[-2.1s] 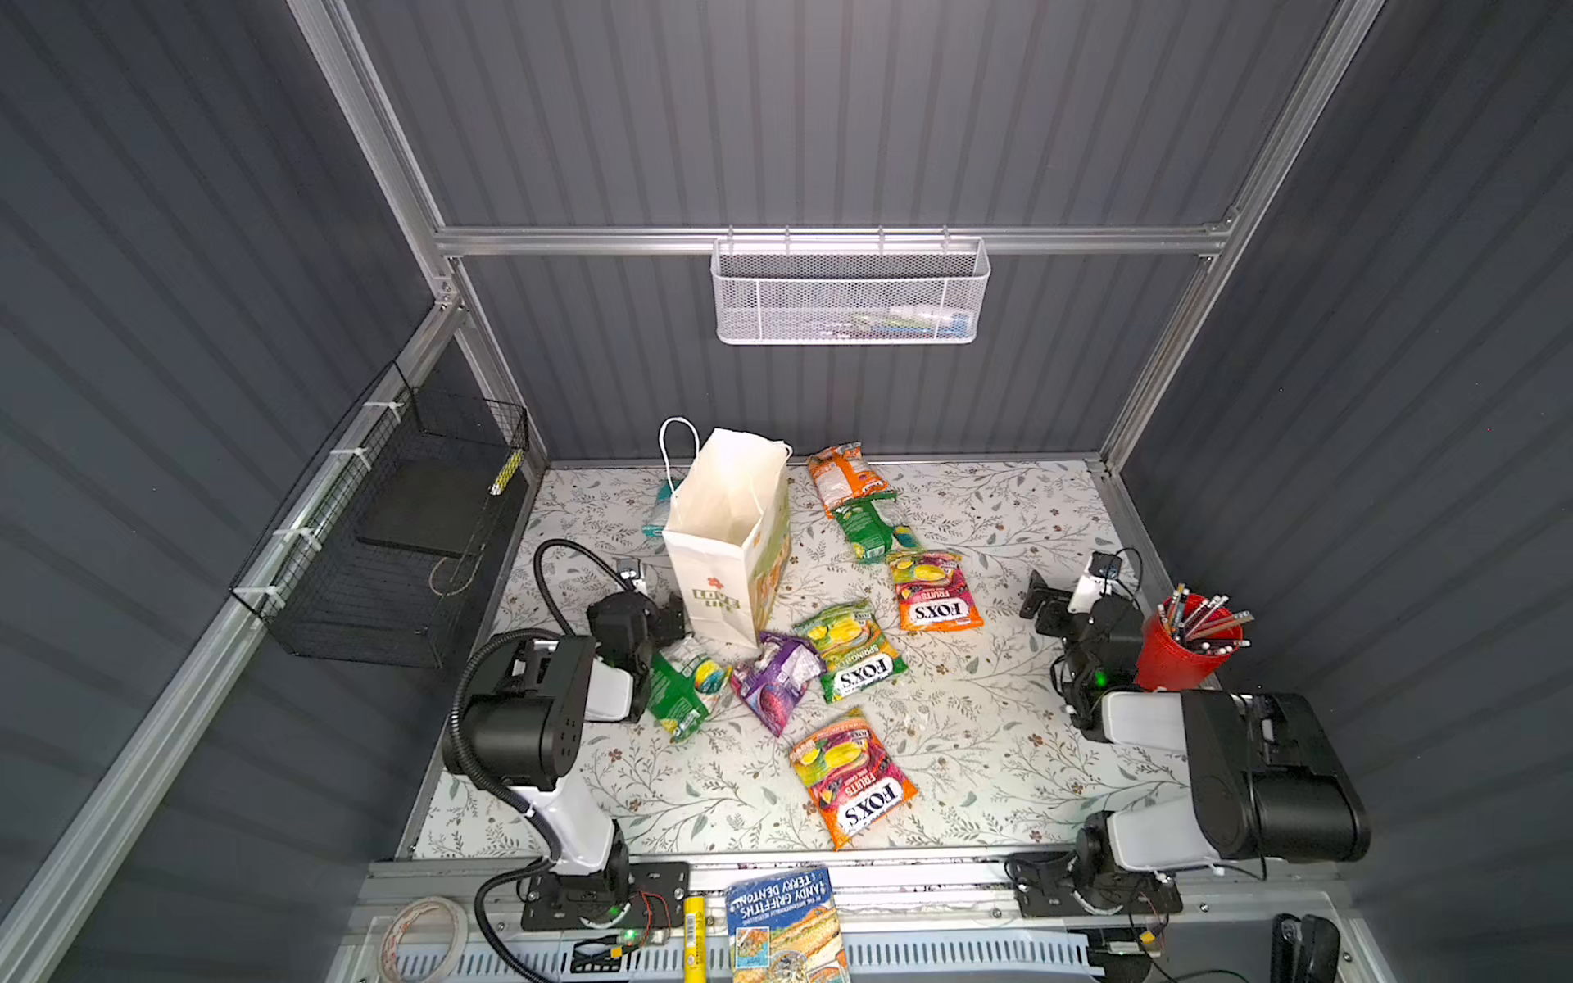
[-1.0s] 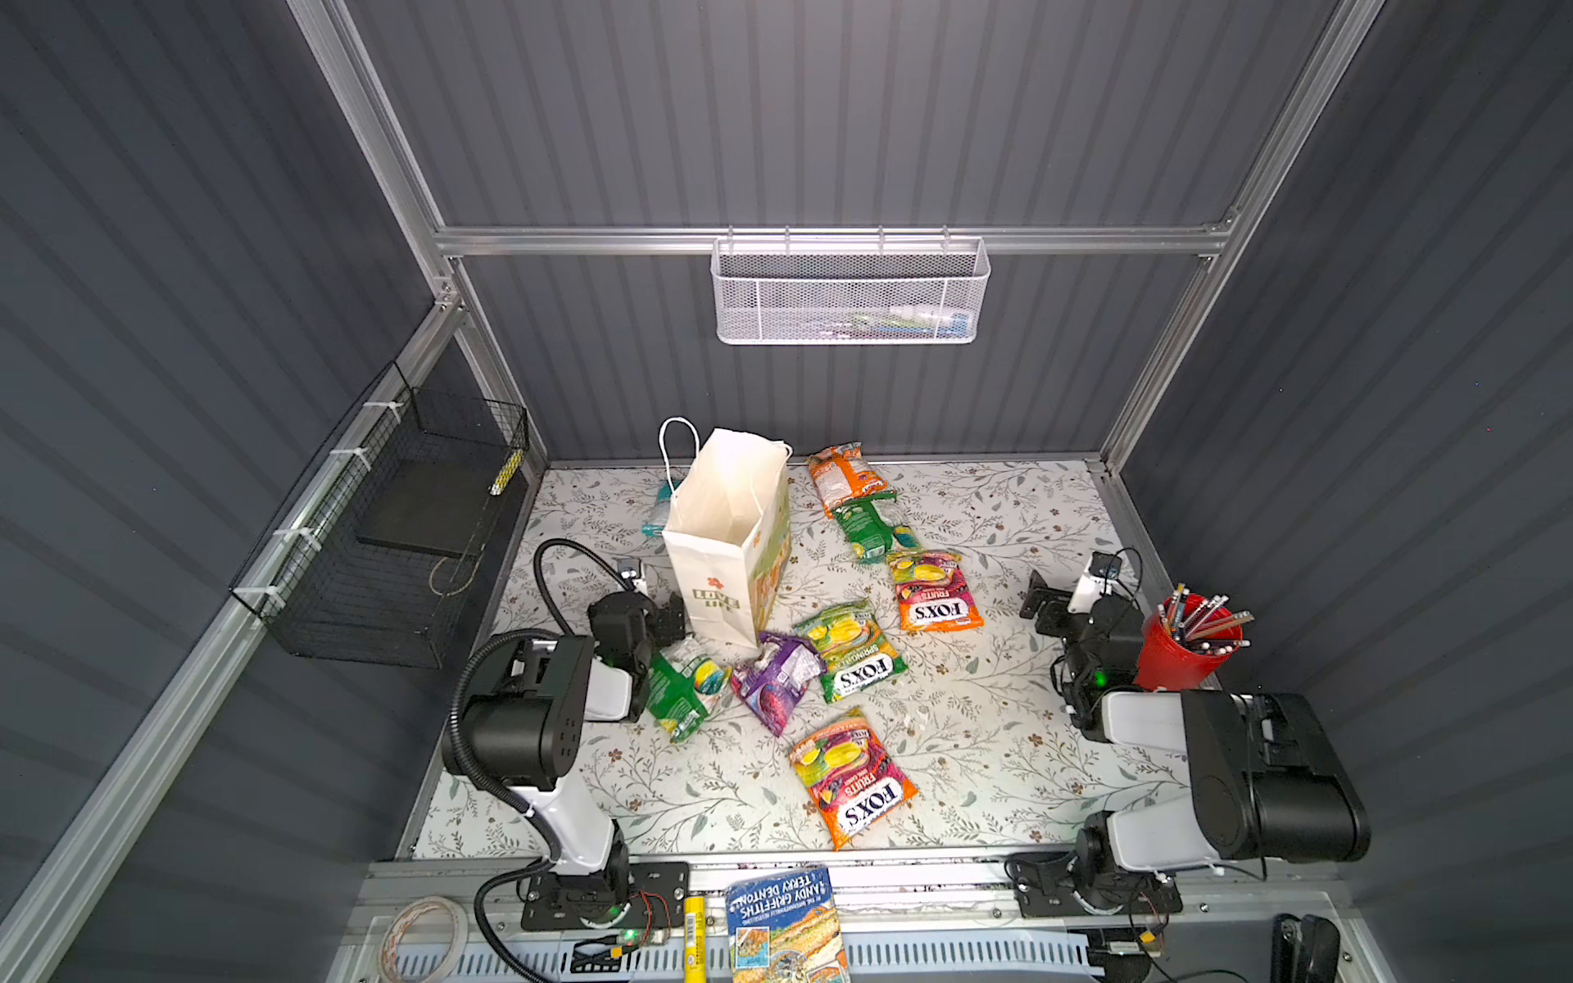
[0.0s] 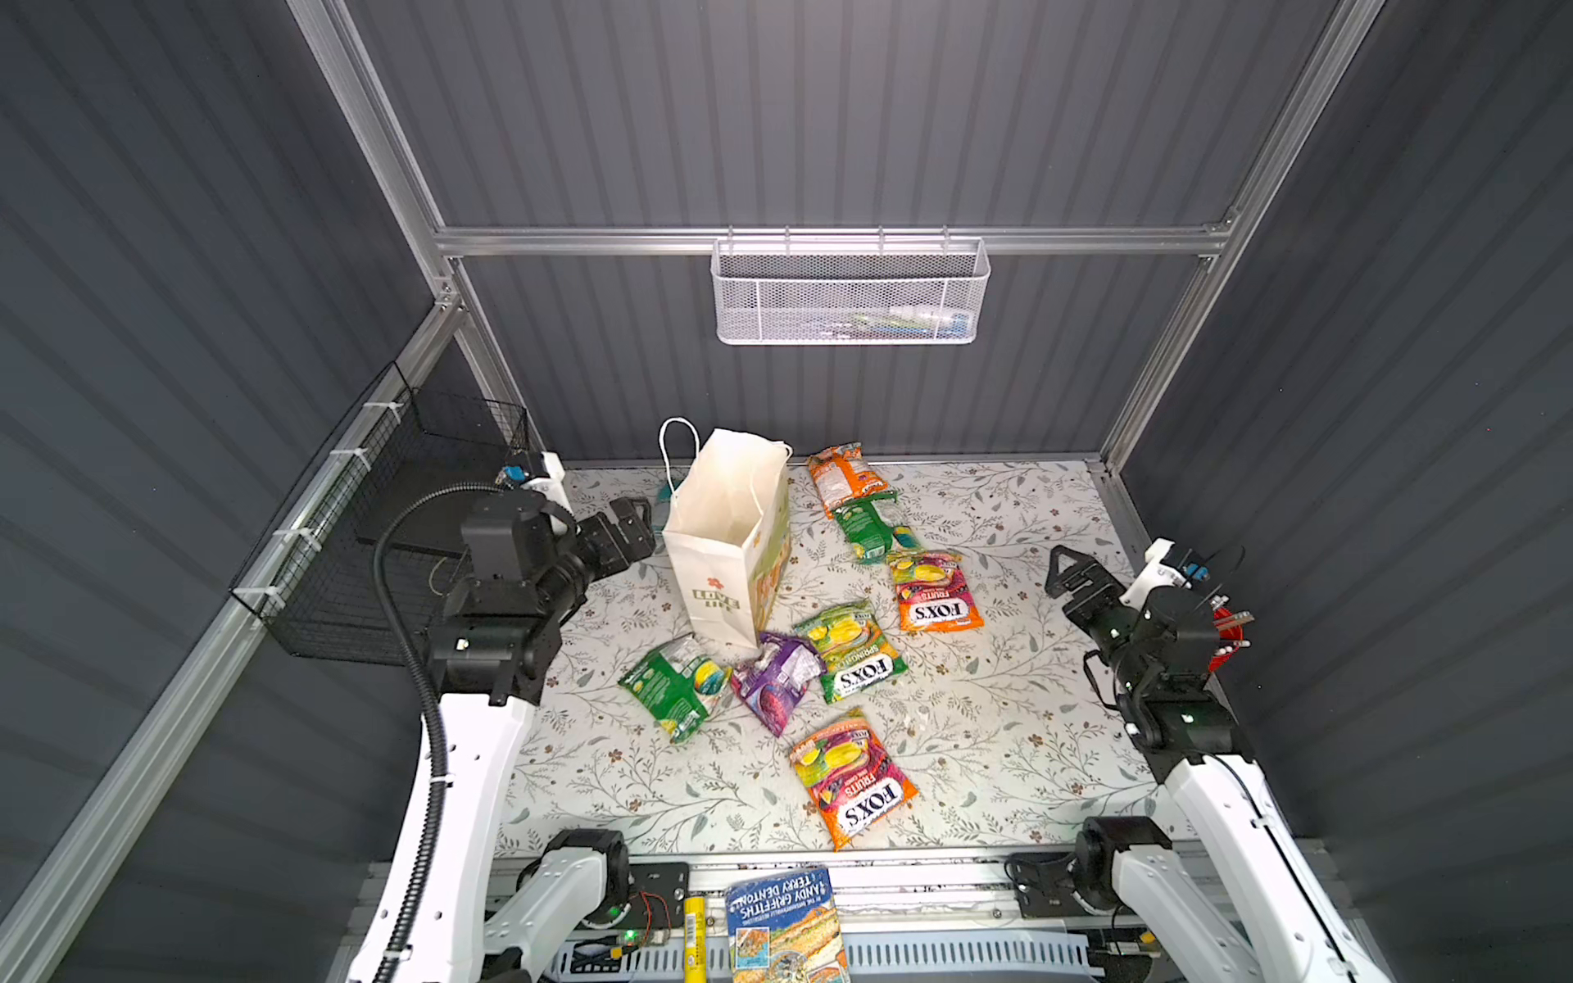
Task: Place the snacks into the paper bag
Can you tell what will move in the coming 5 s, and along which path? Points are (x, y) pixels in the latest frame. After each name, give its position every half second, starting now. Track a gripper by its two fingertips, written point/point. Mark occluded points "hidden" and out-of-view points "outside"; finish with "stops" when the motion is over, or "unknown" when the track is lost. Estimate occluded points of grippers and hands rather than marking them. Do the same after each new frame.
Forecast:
white paper bag: (730, 538) (730, 538) (730, 538) (744, 533) (780, 522) (807, 511) (780, 513) (787, 516) (792, 519) stops
orange Fox's candy packet: (932, 592) (932, 592) (932, 592) (932, 592) (932, 592) (931, 592) (929, 592) (926, 591) (947, 576) (954, 514) (883, 457)
robot's left gripper: (584, 529)/(648, 504) (656, 498)/(721, 491) (662, 493)/(711, 491) (705, 500)/(707, 500) (727, 485)/(727, 484) (772, 478)/(773, 477) (741, 485)/(743, 484) (749, 486)/(750, 486) (755, 491)/(756, 491) stops
robot's right gripper: (1055, 547)/(1095, 579) (1018, 572)/(1057, 597) (1017, 576)/(1056, 600) (1017, 582)/(1058, 611) (981, 587)/(1028, 617) (937, 580)/(983, 604) (935, 587)/(968, 602) (945, 591)/(947, 593) (970, 570)/(972, 571) (985, 517)/(987, 518) (912, 457)/(915, 457)

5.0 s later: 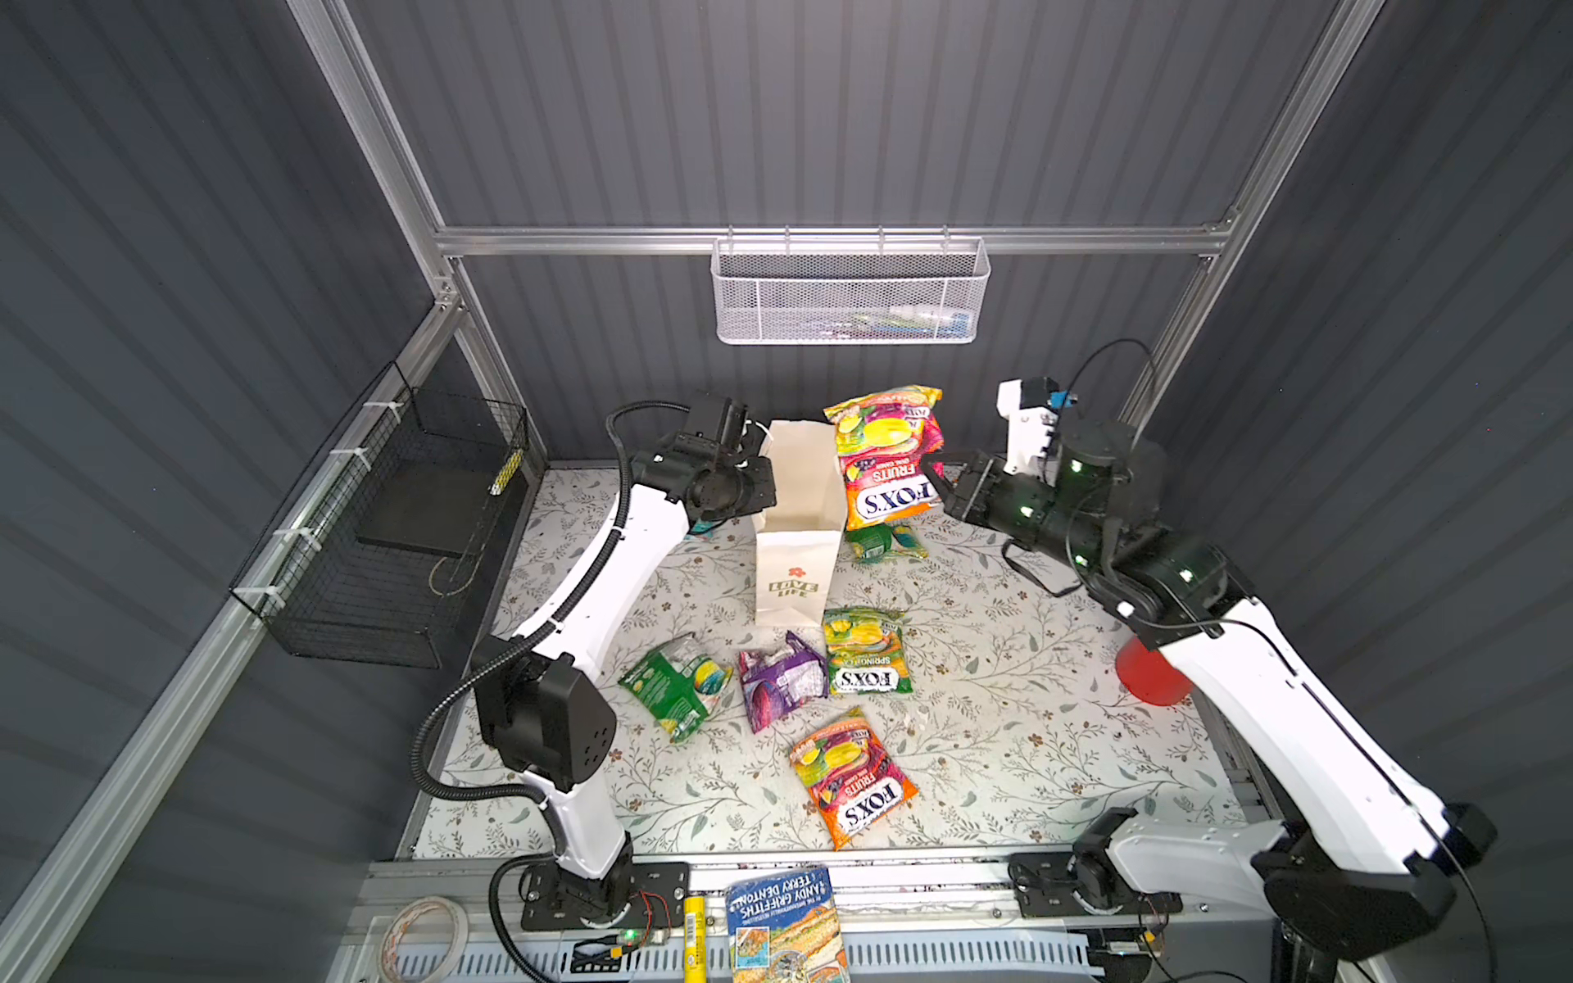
orange Fox's candy packet: (887, 457) (828, 455) (828, 479) (808, 486) (803, 522) (801, 546) stops
robot's right gripper: (919, 460)/(922, 460) (850, 452)/(853, 453) (841, 473)/(845, 473) (818, 478)/(821, 479) (794, 462)/(821, 471) (778, 446)/(834, 449) (878, 586)/(929, 577) (865, 714)/(915, 700) (819, 754)/(864, 736) (809, 763)/(856, 740) (807, 759)/(849, 736)

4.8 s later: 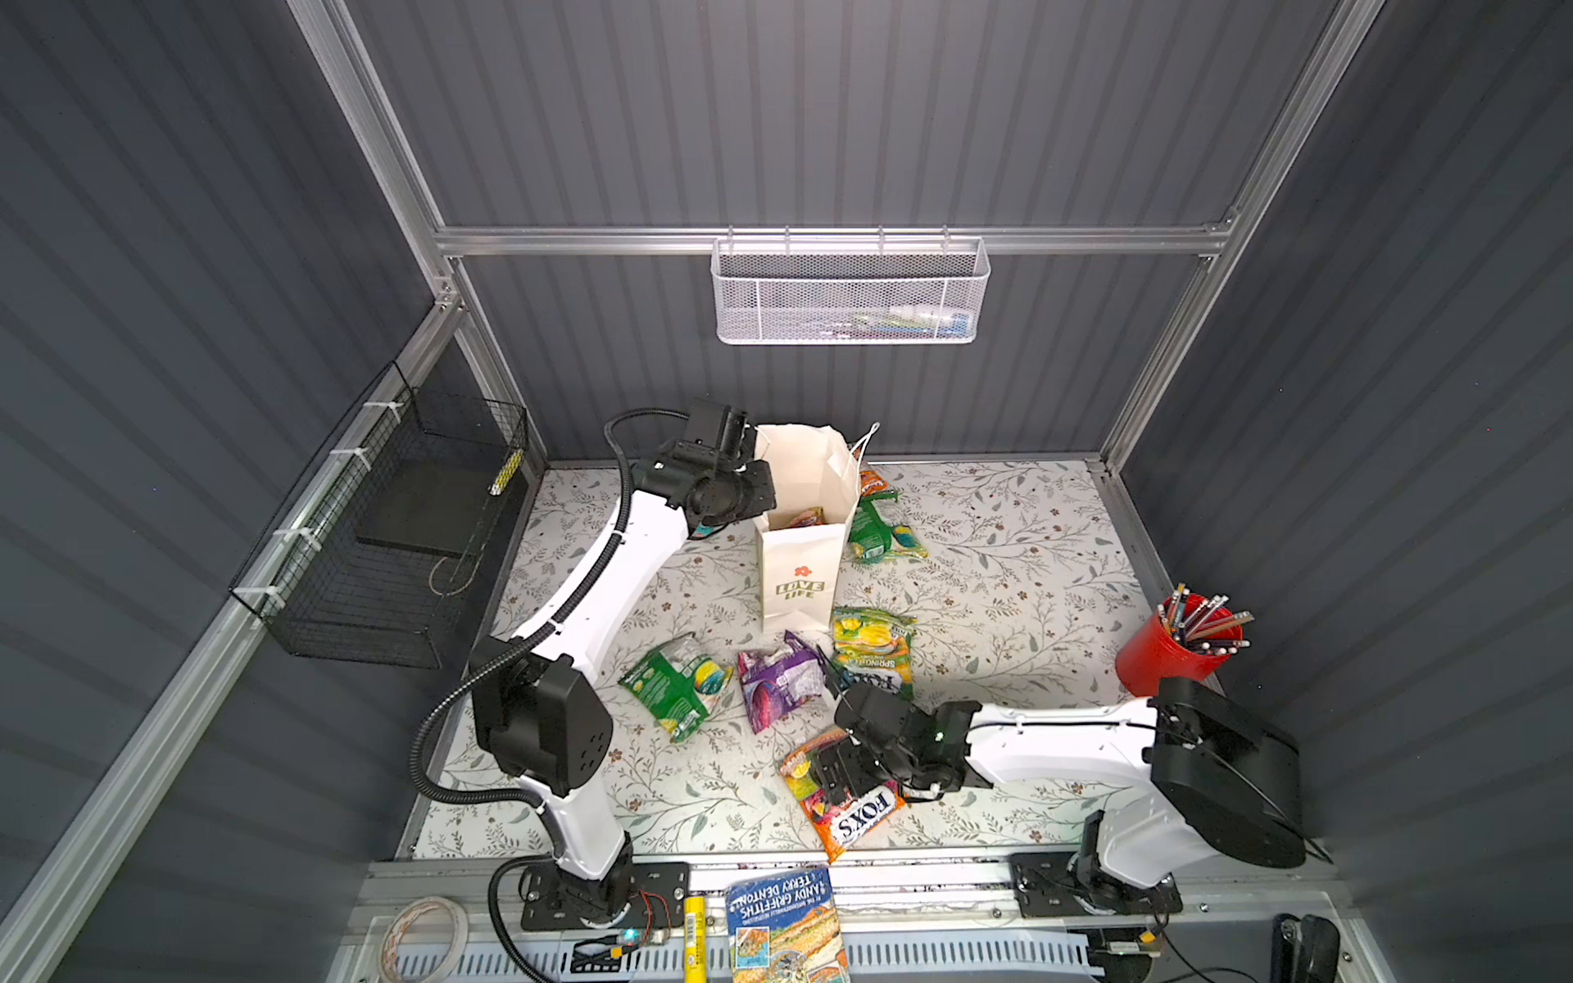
orange Fox's candy packet: (841, 789) (853, 770) (881, 751) (905, 725) (926, 697) (925, 634) (895, 543) (832, 470) (809, 459) (805, 476) (803, 497)
robot's right gripper: (810, 771)/(858, 743) (819, 749)/(839, 739) (870, 720)/(877, 718) (896, 680)/(903, 678) (918, 655)/(925, 654) (924, 598)/(931, 596) (908, 495)/(915, 493) (823, 428)/(831, 425) (806, 418)/(813, 416) (797, 436)/(804, 435) (796, 458)/(803, 458)

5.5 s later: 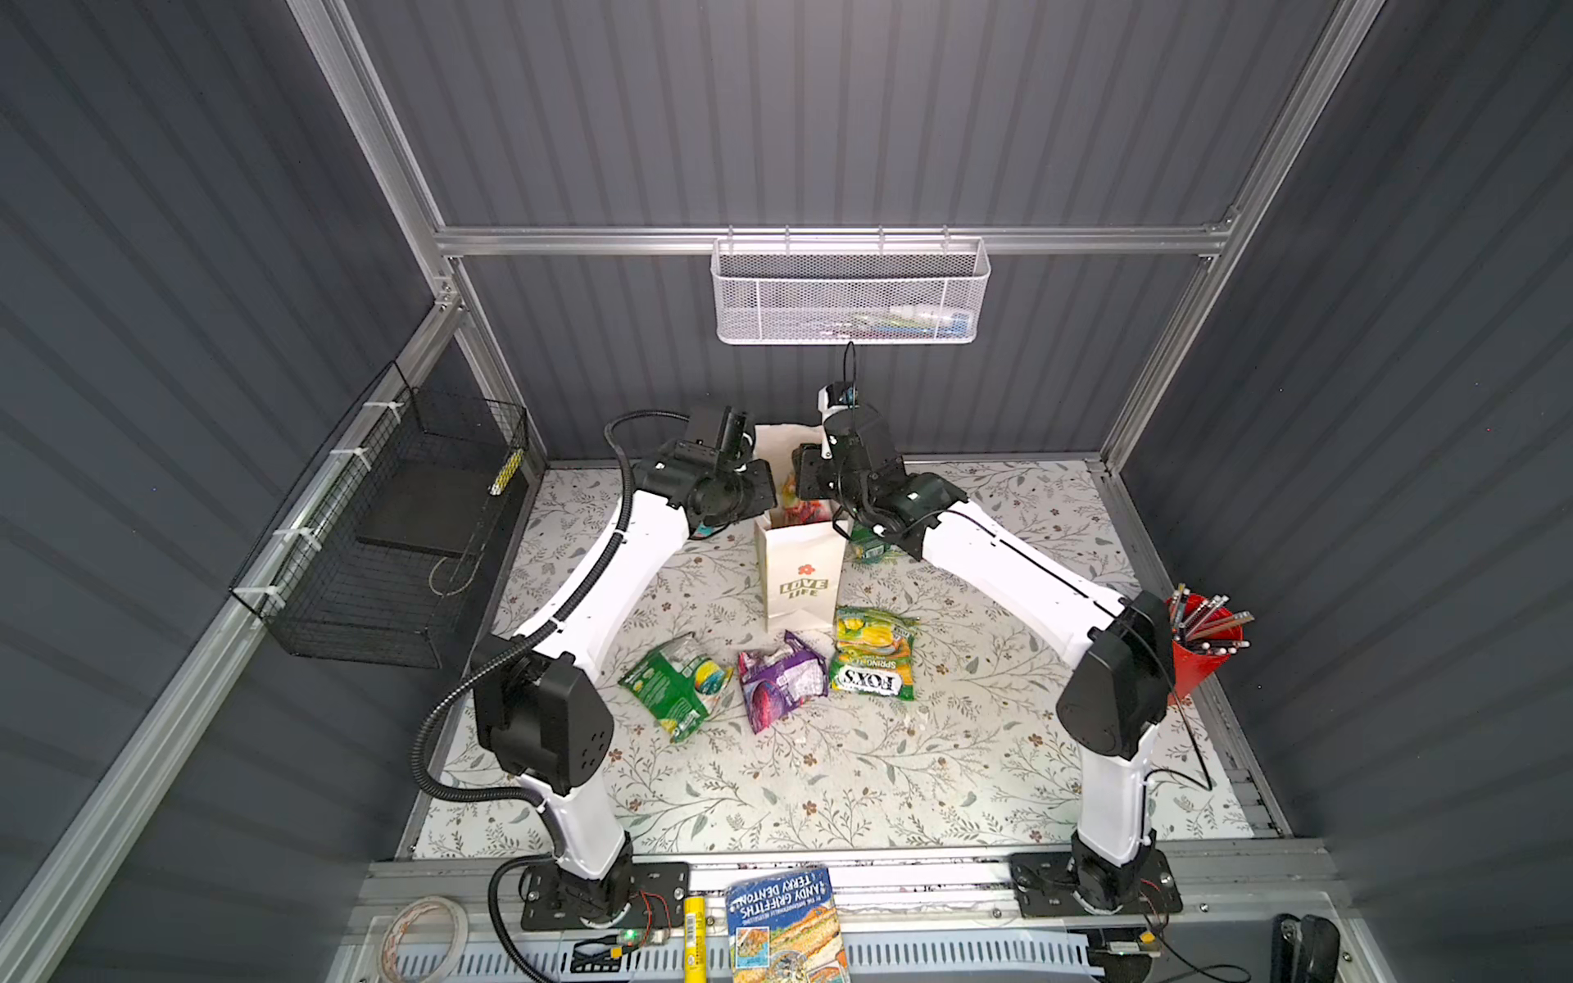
yellow-green Fox's candy packet: (873, 654) (873, 654) (873, 654) (873, 654) (873, 654) (873, 654) (873, 651) (877, 653) (909, 654) (936, 644) (939, 546)
robot's right gripper: (792, 453)/(815, 452) (785, 429)/(832, 425) (852, 508)/(912, 497) (905, 582)/(964, 576) (901, 628)/(954, 637) (895, 635)/(931, 647) (895, 627)/(909, 632) (904, 627)/(904, 627) (921, 620)/(921, 621) (941, 609)/(941, 609) (953, 513)/(953, 513)

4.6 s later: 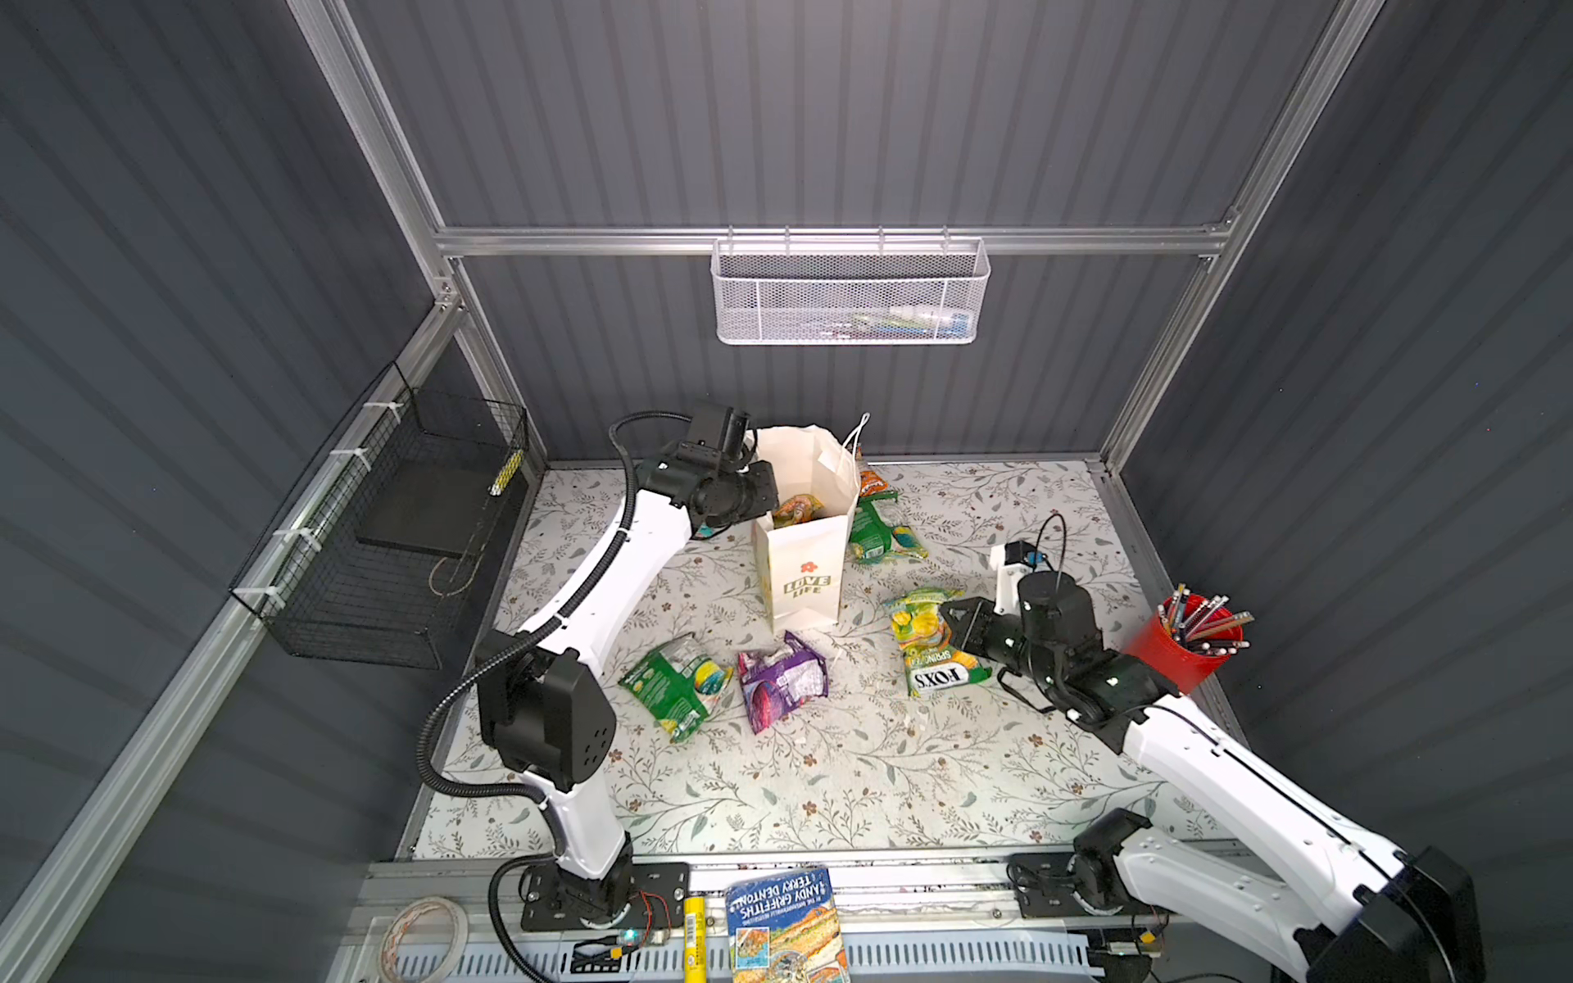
yellow-green Fox's candy packet: (939, 641) (934, 532) (860, 440) (814, 435) (800, 476) (795, 520) stops
robot's right gripper: (942, 603)/(942, 603) (953, 492)/(953, 492) (875, 394)/(875, 394) (804, 385)/(804, 385) (796, 431)/(796, 431) (787, 438)/(797, 440) (784, 402)/(810, 403) (858, 445)/(915, 446) (932, 471)/(982, 490) (924, 508)/(958, 540) (911, 524)/(932, 558)

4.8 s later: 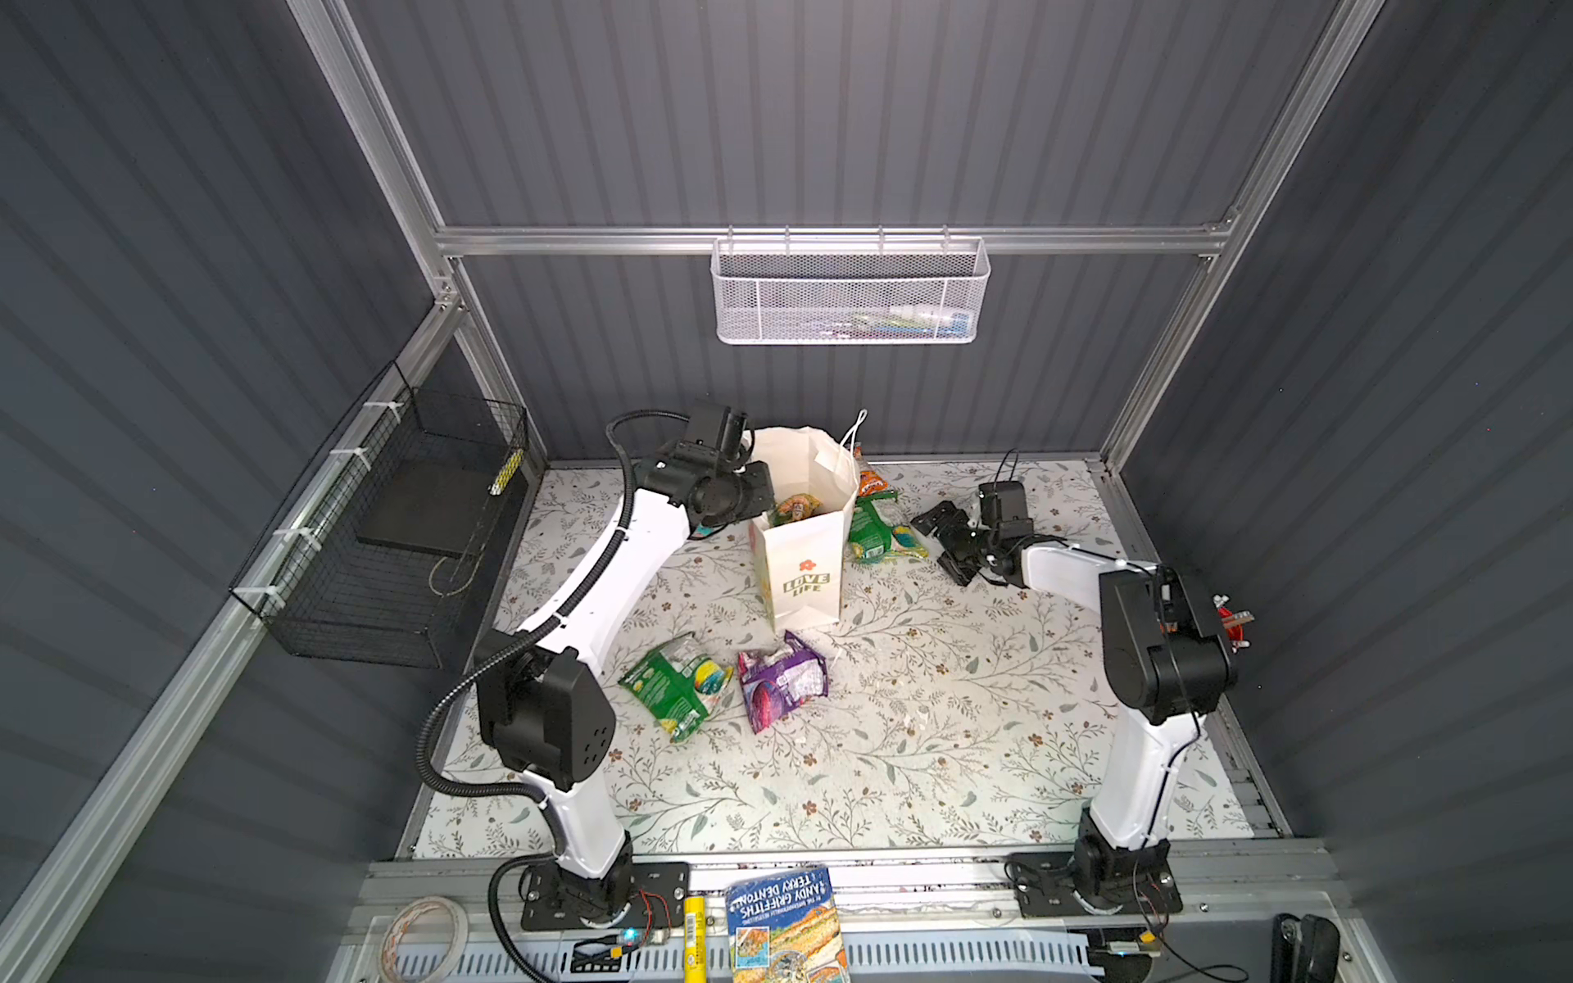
green snack packet: (880, 528) (880, 528) (877, 527) (884, 524) (904, 519) (937, 495) (934, 463) (874, 440) (815, 444) (788, 462) (792, 478)
robot's right gripper: (914, 519)/(938, 552) (907, 525)/(922, 553) (904, 526)/(912, 544) (908, 532)/(909, 532) (935, 505)/(935, 505) (974, 485)/(974, 485) (971, 456)/(971, 456) (889, 432)/(889, 432) (820, 417)/(820, 417) (789, 434)/(789, 434) (803, 470)/(804, 470)

